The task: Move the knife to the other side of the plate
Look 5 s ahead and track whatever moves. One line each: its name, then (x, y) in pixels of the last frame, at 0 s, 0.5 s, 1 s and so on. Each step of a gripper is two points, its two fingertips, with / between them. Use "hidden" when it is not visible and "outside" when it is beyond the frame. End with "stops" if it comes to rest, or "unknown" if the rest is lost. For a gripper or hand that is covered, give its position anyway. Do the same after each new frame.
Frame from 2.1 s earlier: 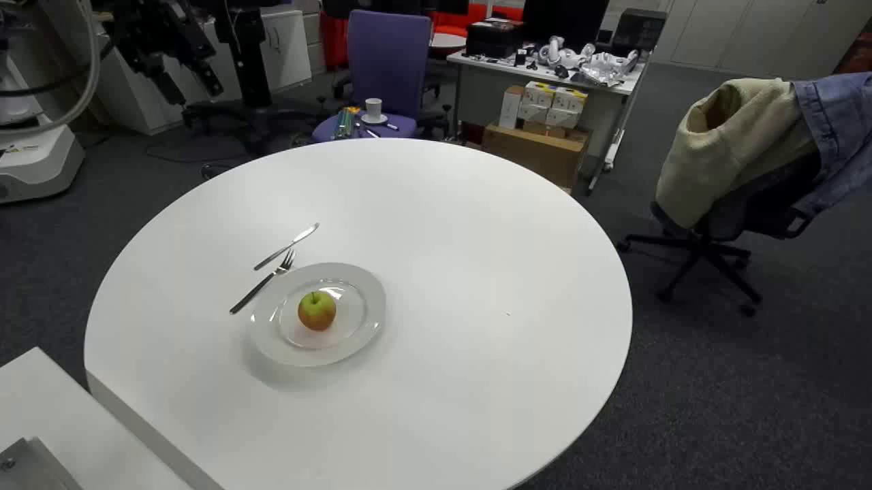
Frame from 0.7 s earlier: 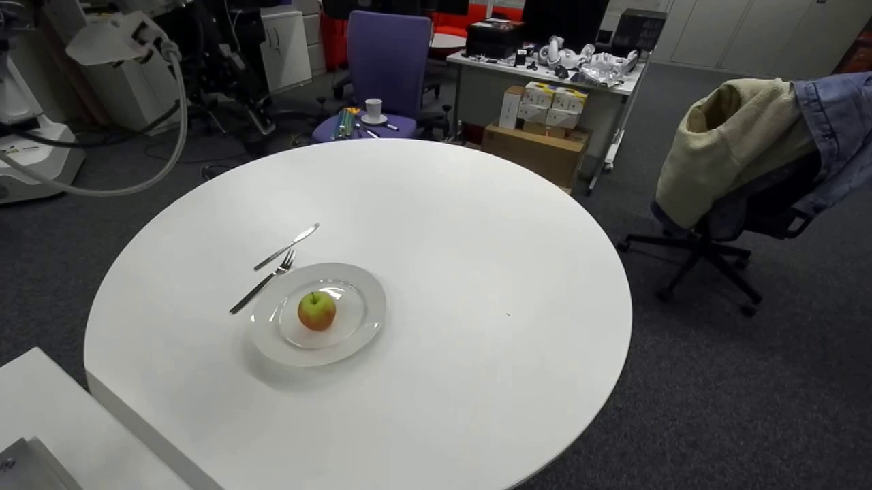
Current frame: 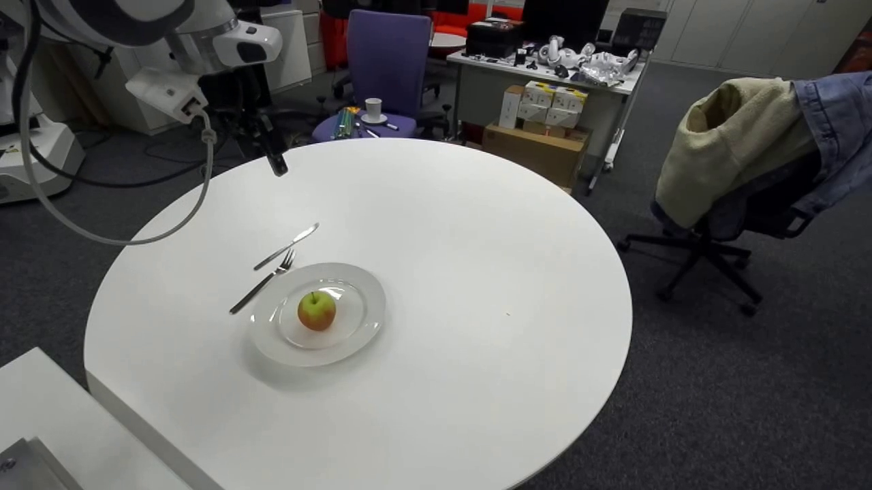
gripper: (284, 174)/(254, 158) (279, 187)/(248, 170) (279, 188)/(248, 170) (286, 212)/(257, 195) (297, 219)/(273, 204) (297, 222)/(273, 210) (297, 234)/(274, 223) (295, 238)/(278, 229) (294, 240)/(278, 231) (293, 246)/(278, 238) (293, 249)/(278, 241)

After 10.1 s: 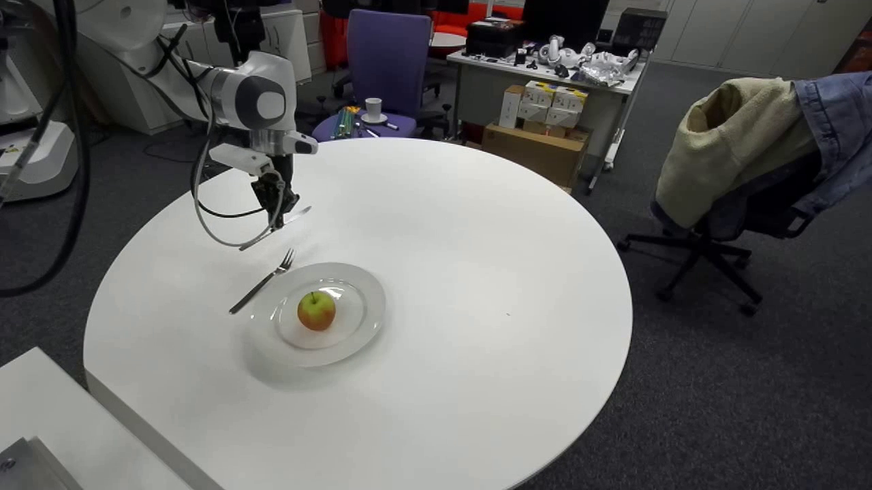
silver table knife: (275, 229) (284, 236) (285, 241) (285, 245) (289, 260) (302, 289) (323, 319) (352, 335) (376, 335) (391, 330) (395, 325)
gripper: (279, 230)/(276, 229) (288, 236)/(285, 236) (290, 244)/(286, 243) (290, 240)/(287, 240) (289, 260)/(285, 258) (306, 292)/(302, 290) (329, 317)/(324, 316) (355, 340)/(351, 338) (386, 333)/(382, 332) (397, 330)/(392, 329) (401, 325)/(397, 324)

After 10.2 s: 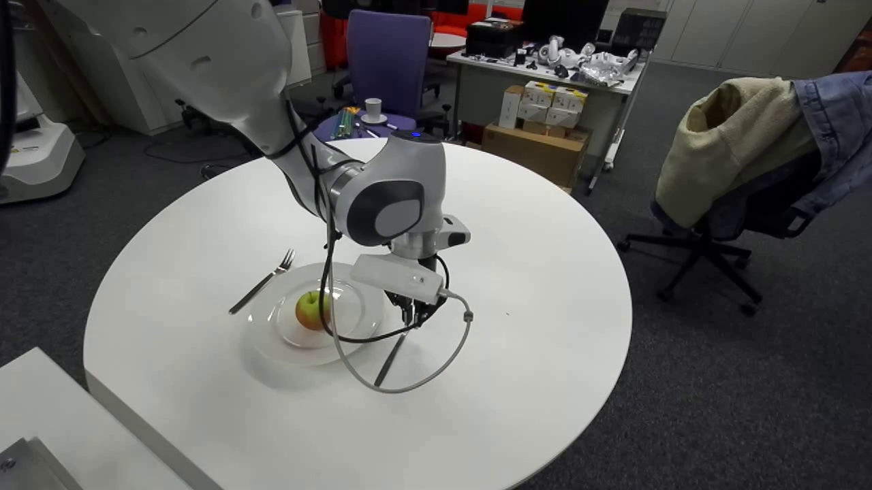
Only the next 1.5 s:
gripper: (418, 328)/(409, 325) (416, 289)/(404, 286) (350, 226)/(331, 223) (289, 206)/(254, 201)

